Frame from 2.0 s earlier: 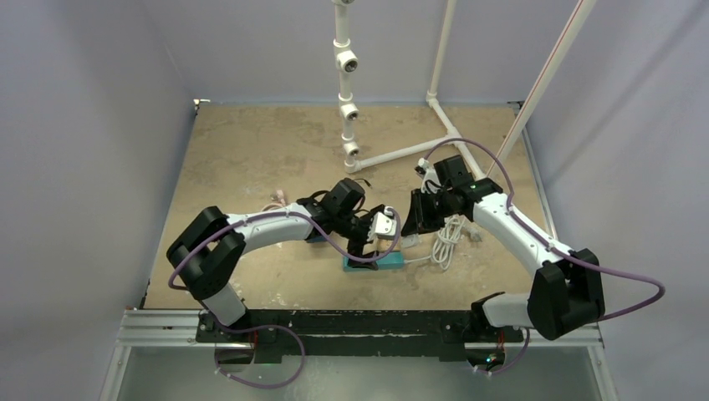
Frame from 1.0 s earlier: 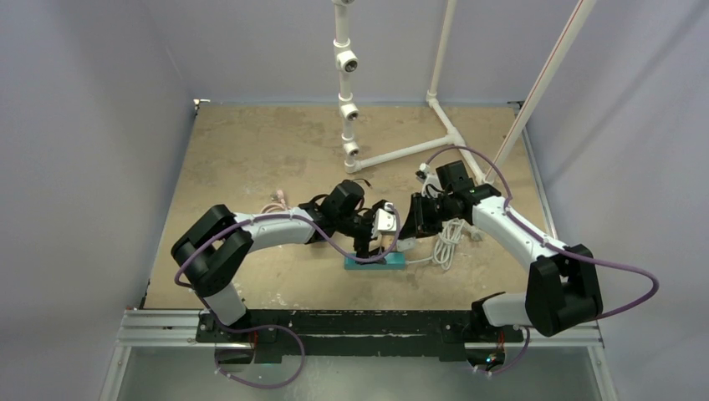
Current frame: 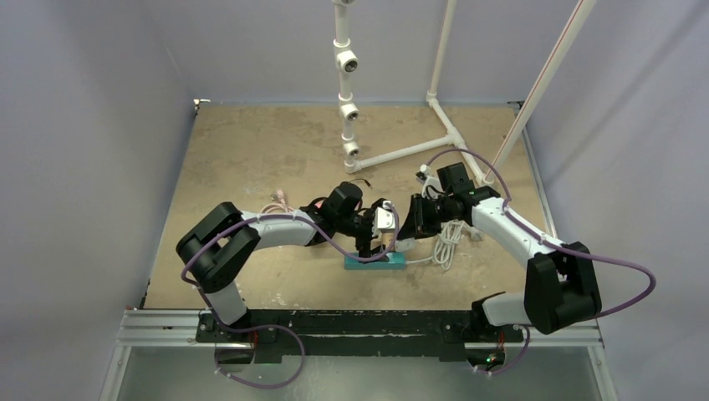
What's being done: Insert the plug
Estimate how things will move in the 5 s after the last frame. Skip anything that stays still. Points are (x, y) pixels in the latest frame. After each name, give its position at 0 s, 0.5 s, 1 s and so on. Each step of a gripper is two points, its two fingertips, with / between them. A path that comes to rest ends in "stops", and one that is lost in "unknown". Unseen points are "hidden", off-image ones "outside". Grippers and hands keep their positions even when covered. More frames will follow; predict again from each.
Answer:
robot's left gripper: (390, 227)/(389, 259) (392, 232)/(390, 255) (394, 232)/(390, 256) (391, 233)/(388, 257) (392, 238)/(390, 253) (392, 240)/(389, 253) (392, 246)/(390, 253) (390, 249)/(388, 254) stops

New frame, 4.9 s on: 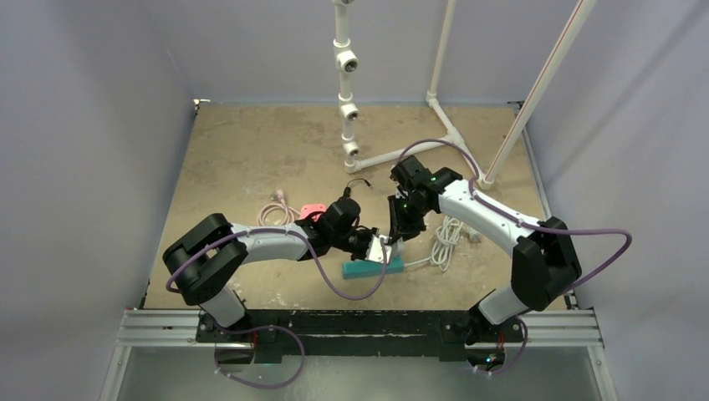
white plug adapter: (395, 245) (395, 245) (394, 247) (393, 248) (395, 251) (396, 256) (397, 256) (402, 257) stops
robot's left gripper: (388, 252)/(387, 256) (388, 252)/(386, 256) (386, 253)/(384, 257) (380, 255)/(380, 257) (371, 254)/(371, 256) (380, 245)/(380, 246) (386, 252)/(386, 253) stops
robot's right gripper: (391, 243)/(395, 243) (391, 242)/(395, 242) (389, 243)/(393, 243) (389, 245)/(392, 245) (390, 248)/(394, 248) (390, 250)/(393, 251) (391, 250)/(395, 250) (395, 251)/(399, 251) stops

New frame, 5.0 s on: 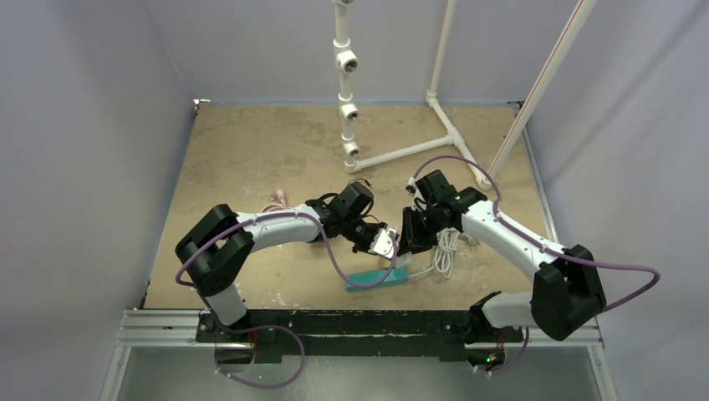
robot's left gripper: (388, 253)/(388, 254) (388, 253)/(388, 254) (372, 262)/(371, 263) (370, 262)/(370, 263) (378, 244)/(375, 250) (378, 265)/(375, 272) (351, 181)/(360, 205) (245, 145)/(276, 154) (247, 177)/(277, 182) (247, 198)/(277, 203) (246, 184)/(277, 189)
robot's right gripper: (399, 253)/(403, 253) (400, 252)/(404, 252) (399, 252)/(403, 253) (398, 254)/(403, 254) (392, 256)/(422, 257) (388, 214)/(419, 215) (406, 173)/(438, 175) (456, 169)/(486, 181) (461, 166)/(491, 175) stops

